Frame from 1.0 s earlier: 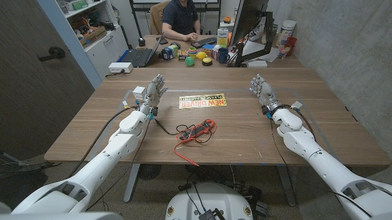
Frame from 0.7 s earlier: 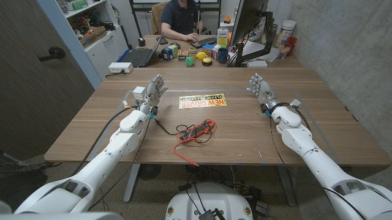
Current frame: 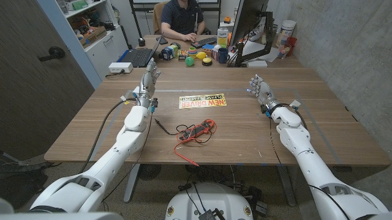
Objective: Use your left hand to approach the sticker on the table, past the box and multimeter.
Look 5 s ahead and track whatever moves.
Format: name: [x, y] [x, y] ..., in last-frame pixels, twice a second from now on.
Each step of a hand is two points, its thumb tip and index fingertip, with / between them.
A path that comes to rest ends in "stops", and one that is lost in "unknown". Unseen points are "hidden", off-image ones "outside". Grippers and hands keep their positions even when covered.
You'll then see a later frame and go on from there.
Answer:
left robot hand: [160, 72]/[155, 62] [153, 51]/[149, 44] [165, 41]/[157, 30] [186, 43]/[178, 26] [202, 53]/[194, 35] [207, 68]/[205, 51] [208, 83]/[209, 69] [208, 95]/[210, 83] [207, 101]/[209, 90] stops

